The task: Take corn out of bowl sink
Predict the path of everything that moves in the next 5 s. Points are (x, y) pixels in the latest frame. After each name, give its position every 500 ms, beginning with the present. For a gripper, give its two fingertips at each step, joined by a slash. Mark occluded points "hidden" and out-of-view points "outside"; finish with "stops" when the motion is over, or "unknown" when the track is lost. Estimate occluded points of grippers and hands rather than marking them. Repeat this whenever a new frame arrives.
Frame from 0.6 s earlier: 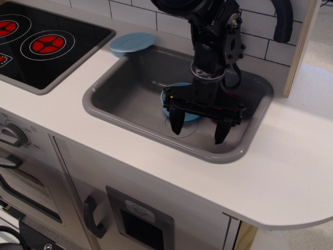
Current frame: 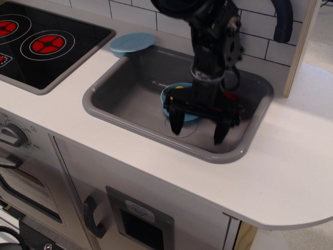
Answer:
yellow toy corn: (180, 99) (180, 99) (180, 99) (180, 99) (184, 97) (190, 93) (185, 89) (164, 87) (149, 90) (141, 92) (149, 102)
black robot gripper: (176, 134)/(217, 143) (173, 122)/(213, 130) (170, 111)/(209, 116) (167, 100)/(205, 103) (172, 94)/(204, 96) (179, 91)/(204, 92) (174, 87)/(194, 88) (152, 84)/(172, 84) (136, 88)/(156, 89) (123, 88)/(145, 89) (115, 91)/(147, 93)

